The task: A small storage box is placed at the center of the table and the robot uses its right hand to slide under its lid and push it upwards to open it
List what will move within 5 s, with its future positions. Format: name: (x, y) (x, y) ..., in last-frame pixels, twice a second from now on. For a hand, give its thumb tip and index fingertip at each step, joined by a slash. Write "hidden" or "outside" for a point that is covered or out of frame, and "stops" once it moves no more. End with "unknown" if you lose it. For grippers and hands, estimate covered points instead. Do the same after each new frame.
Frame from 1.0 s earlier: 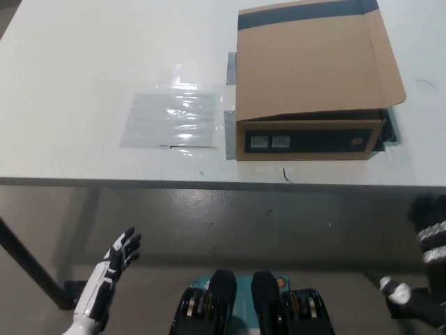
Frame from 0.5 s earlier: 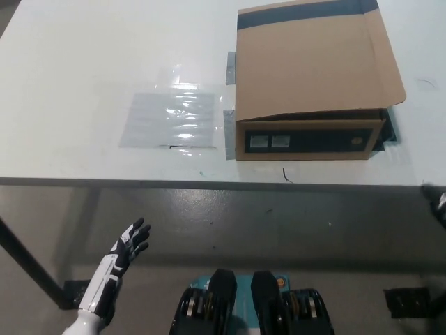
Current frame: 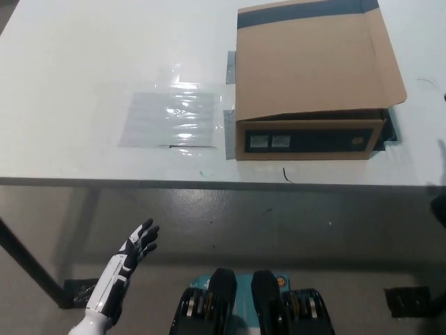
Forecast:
brown cardboard box lid: (315, 61) (315, 61) (315, 61) (315, 61) (314, 56) (306, 54) (302, 48) (297, 36) (282, 31) (244, 31) (203, 42)
left robot hand: (151, 221)/(158, 228) (154, 221)/(162, 228) (155, 222)/(162, 228) (156, 223)/(163, 230) (157, 223)/(164, 230) (159, 221)/(165, 228) (160, 220)/(165, 227) (161, 219)/(167, 226) (164, 220)/(170, 227) (168, 219)/(174, 226) (174, 216)/(179, 223)
right robot hand: (445, 96)/(445, 84) (413, 79)/(417, 69) (397, 81)/(414, 68) (392, 78)/(408, 67) (389, 62)/(403, 47) (382, 57)/(394, 44) (378, 40)/(388, 29) (365, 7)/(377, 0) (316, 4)/(335, 0) (245, 5)/(262, 2) (197, 33)/(217, 20)

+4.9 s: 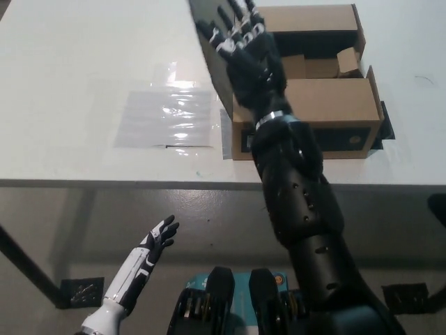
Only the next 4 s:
brown cardboard box lid: (215, 39) (156, 56) (155, 50) (157, 45) (157, 47) (161, 47) stops
left robot hand: (173, 216)/(178, 224) (176, 214)/(182, 221) (185, 209)/(190, 217) (190, 207)/(195, 214) (191, 209)/(196, 216) (190, 211)/(195, 218) (189, 210)/(193, 218) (188, 211)/(192, 218) (187, 213)/(191, 221)
right robot hand: (199, 24)/(220, 8) (188, 68)/(207, 70) (178, 84)/(208, 71) (137, 64)/(172, 17) outside outside outside (380, 301)/(422, 251) (350, 304)/(385, 255)

